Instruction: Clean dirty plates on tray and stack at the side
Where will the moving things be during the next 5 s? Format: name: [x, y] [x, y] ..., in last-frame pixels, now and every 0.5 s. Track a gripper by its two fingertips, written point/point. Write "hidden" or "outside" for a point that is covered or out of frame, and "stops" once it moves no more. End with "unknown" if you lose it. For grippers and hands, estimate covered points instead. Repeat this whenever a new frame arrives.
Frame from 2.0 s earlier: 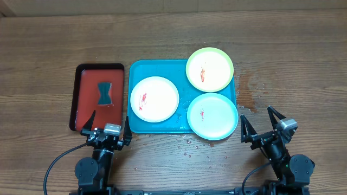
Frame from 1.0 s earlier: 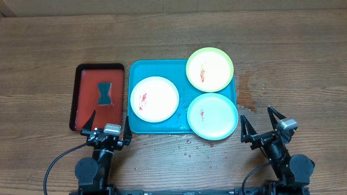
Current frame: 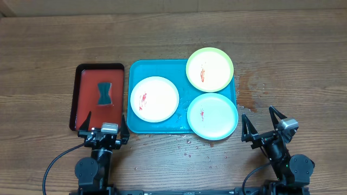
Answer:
robot's left gripper: [92, 113]/[122, 116] [89, 114]/[119, 116] [93, 115]/[124, 117] [83, 113]/[116, 112] [75, 107]/[110, 102] [84, 99]/[115, 92] [83, 98]/[112, 90] [70, 96]/[95, 86] [70, 93]/[95, 83] [80, 94]/[101, 87] [94, 90]/[105, 89]
robot's right gripper: [241, 115]/[268, 107] [241, 115]/[268, 107] [242, 113]/[269, 106] [245, 103]/[274, 94] [244, 72]/[272, 69] [215, 65]/[237, 63] [190, 72]/[206, 71] [180, 87]/[192, 88] [177, 96]/[186, 97] [179, 101]/[181, 102] [179, 102]/[179, 102]

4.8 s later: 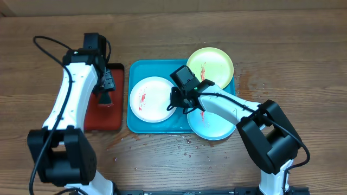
green and red sponge: [105, 94] [105, 94] [105, 94] [105, 94] [105, 94] [103, 85] [127, 88] [141, 98] [146, 96] [147, 99] [146, 101]
robot's left gripper: [86, 93]/[105, 89] [100, 95]/[109, 93] [98, 94]/[106, 92] [100, 92]/[107, 91] [107, 95]/[108, 95] [104, 83]/[104, 83] [138, 84]/[138, 84] [139, 98]/[139, 98] [157, 92]/[158, 92] [140, 98]/[140, 98] [152, 103]/[152, 103]

